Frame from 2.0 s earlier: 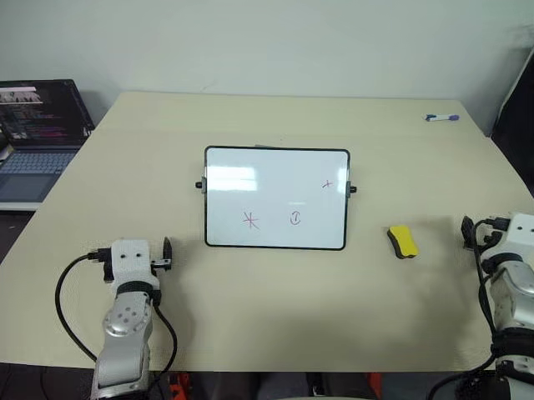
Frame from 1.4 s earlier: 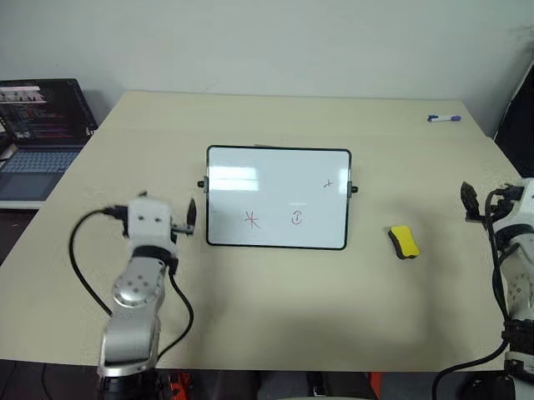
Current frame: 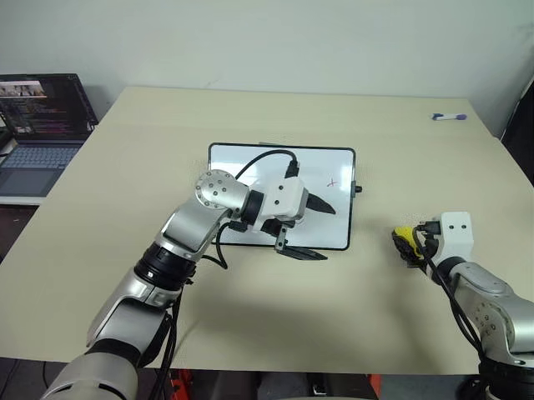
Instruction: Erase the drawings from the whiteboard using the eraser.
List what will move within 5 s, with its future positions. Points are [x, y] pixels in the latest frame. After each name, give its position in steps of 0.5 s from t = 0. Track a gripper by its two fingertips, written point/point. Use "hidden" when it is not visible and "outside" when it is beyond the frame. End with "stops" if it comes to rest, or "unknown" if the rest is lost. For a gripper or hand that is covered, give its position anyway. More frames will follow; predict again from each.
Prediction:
yellow and black eraser: [404, 242] [405, 240] [365, 206] [344, 188] [341, 189] [340, 181] [335, 196] [334, 249] [327, 237] [305, 216] [307, 227]
left gripper: [328, 258]/[336, 213] [309, 255]/[310, 212] [299, 238]/[282, 203] [295, 247]/[277, 212] [298, 248]/[280, 213] [301, 250]/[285, 214] [287, 249]/[269, 216] [259, 269]/[239, 237] [259, 277]/[240, 244] [270, 281]/[252, 245] [261, 275]/[242, 242]
right gripper: [393, 233]/[426, 227] [392, 235]/[416, 227] [350, 206]/[368, 196] [332, 191]/[349, 179] [331, 193]/[344, 180] [334, 186]/[344, 173] [324, 199]/[336, 187] [323, 255]/[332, 240] [317, 244]/[325, 229] [297, 221]/[300, 206] [298, 232]/[303, 217]

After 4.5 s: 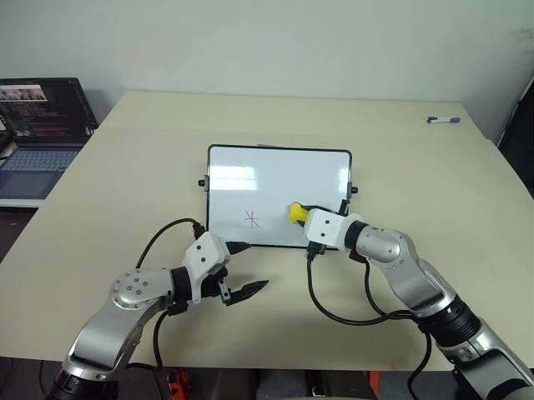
yellow and black eraser: [305, 216] [307, 227] [308, 238] [311, 254] [291, 239] [258, 197] [252, 203] [249, 213] [256, 226] [325, 208] [400, 243]
left gripper: [270, 281]/[252, 245] [261, 275]/[242, 242] [252, 269]/[231, 240] [243, 265]/[219, 239] [233, 264]/[208, 239] [235, 271]/[212, 244] [233, 279]/[211, 252] [239, 280]/[217, 252] [243, 277]/[221, 250] [268, 265]/[250, 231] [338, 269]/[335, 227]
right gripper: [297, 221]/[300, 206] [298, 232]/[303, 217] [299, 244]/[305, 228] [300, 262]/[307, 245] [280, 247]/[286, 230] [252, 204]/[249, 188] [245, 211]/[240, 193] [244, 221]/[239, 203] [249, 234]/[243, 218] [310, 214]/[323, 199] [385, 238]/[409, 231]

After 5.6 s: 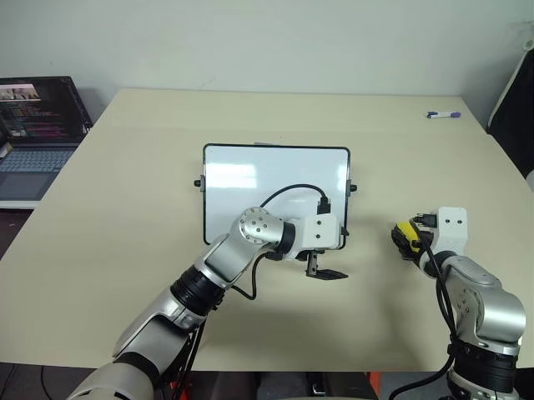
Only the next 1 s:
left gripper: [349, 276]/[350, 234] [295, 239]/[274, 210] [209, 228]/[170, 224]
right gripper: [393, 231]/[416, 221] [376, 221]/[415, 213] [399, 249]/[439, 251]

